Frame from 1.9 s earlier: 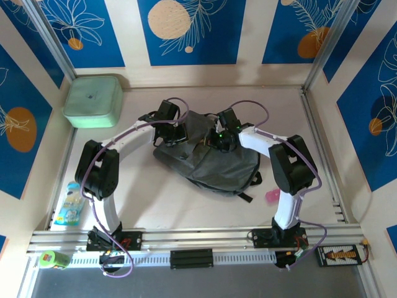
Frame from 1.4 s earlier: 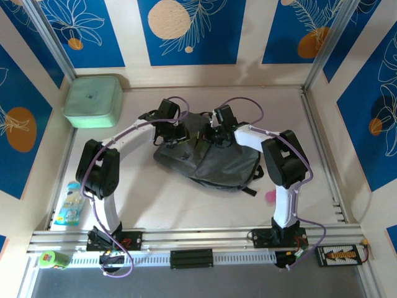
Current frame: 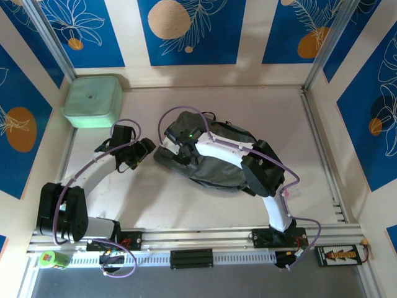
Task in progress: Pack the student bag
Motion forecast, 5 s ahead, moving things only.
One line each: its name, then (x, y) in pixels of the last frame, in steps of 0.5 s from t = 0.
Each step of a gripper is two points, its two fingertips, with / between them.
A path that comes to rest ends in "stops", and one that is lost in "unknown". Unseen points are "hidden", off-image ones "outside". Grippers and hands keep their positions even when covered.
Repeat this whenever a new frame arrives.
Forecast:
gray backpack: (209, 153) (209, 153) (210, 151) (213, 151) (214, 151) (216, 149) (218, 147) (216, 144) (215, 150) (216, 146) (216, 144)
robot's left gripper: (141, 160)/(152, 149) (141, 160)/(153, 149) (152, 158)/(162, 147) (169, 162)/(176, 155) (171, 164)/(173, 162) (172, 161)/(172, 161) (172, 160)/(173, 160) (173, 161)/(173, 161) (171, 164)/(172, 164) (174, 160)/(174, 160) (168, 161)/(176, 159)
robot's right gripper: (182, 161)/(186, 154) (187, 161)/(188, 158) (188, 151)/(189, 150) (190, 147)/(191, 147) (193, 144)/(193, 144) (204, 134)/(204, 134) (211, 126)/(211, 126) (207, 123)/(207, 123) (193, 142)/(194, 142) (213, 122)/(214, 122) (207, 122)/(207, 122)

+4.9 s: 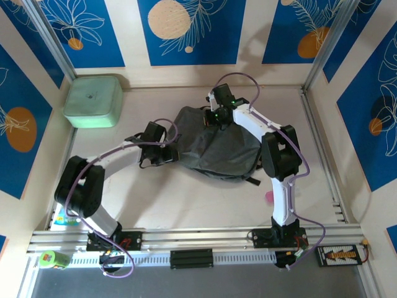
gray backpack: (216, 143) (215, 144) (215, 145) (217, 142) (220, 136) (216, 141) (210, 148) stops
robot's left gripper: (169, 161)/(176, 159) (187, 145)/(195, 144) (200, 141)/(202, 140) (201, 142)/(201, 142) (198, 152)/(198, 152) (196, 144)/(201, 144) (197, 152)/(197, 152) (197, 154)/(197, 154) (197, 149)/(197, 149) (193, 154)/(197, 154) (194, 135)/(195, 135)
robot's right gripper: (208, 122)/(209, 122) (201, 125)/(202, 125) (201, 126)/(201, 126) (207, 125)/(208, 125) (212, 114)/(213, 114) (201, 128)/(201, 128) (196, 137)/(196, 137) (199, 142)/(199, 142) (201, 125)/(201, 125) (198, 130)/(199, 130) (198, 138)/(198, 138)

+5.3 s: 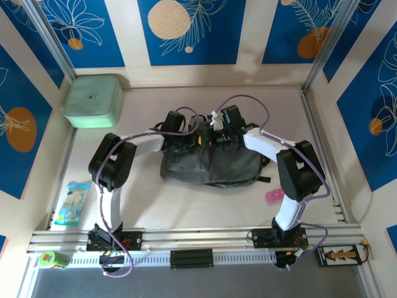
gray backpack: (212, 153) (212, 154) (212, 154) (215, 151) (216, 147) (216, 144) (214, 143) (207, 149) (199, 155) (195, 158) (194, 158)
robot's left gripper: (200, 143)/(200, 143) (180, 142)/(184, 140) (197, 151)/(201, 150) (204, 151)/(204, 151) (204, 154)/(205, 154) (204, 156)/(205, 156) (203, 162)/(205, 162) (187, 164)/(193, 163) (173, 146)/(181, 143) (174, 129)/(185, 126) (173, 146)/(181, 142)
robot's right gripper: (200, 142)/(200, 142) (200, 137)/(200, 137) (200, 135)/(200, 136) (205, 131)/(205, 131) (206, 123)/(206, 123) (206, 118)/(207, 118) (209, 104)/(222, 105) (225, 106)/(238, 108) (234, 144)/(243, 147) (226, 152)/(237, 157) (208, 133)/(216, 136)

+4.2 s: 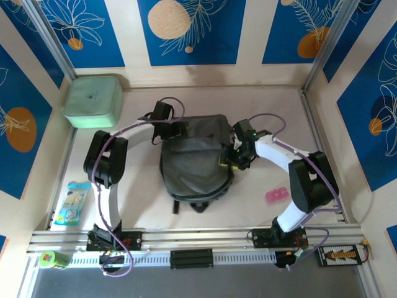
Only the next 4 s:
robot's left gripper: (176, 136)/(185, 133) (173, 135)/(182, 131) (174, 147)/(180, 143) (173, 149)/(179, 146) (173, 152)/(177, 150) (162, 137)/(178, 131) (106, 153)/(129, 147) (117, 145)/(139, 147) (118, 142)/(139, 144)
robot's right gripper: (224, 163)/(233, 166) (217, 136)/(227, 140) (207, 136)/(213, 138) (210, 140)/(210, 140) (224, 141)/(225, 141) (233, 121)/(249, 126) (271, 136)/(292, 144) (263, 138)/(283, 142) (255, 137)/(275, 139)

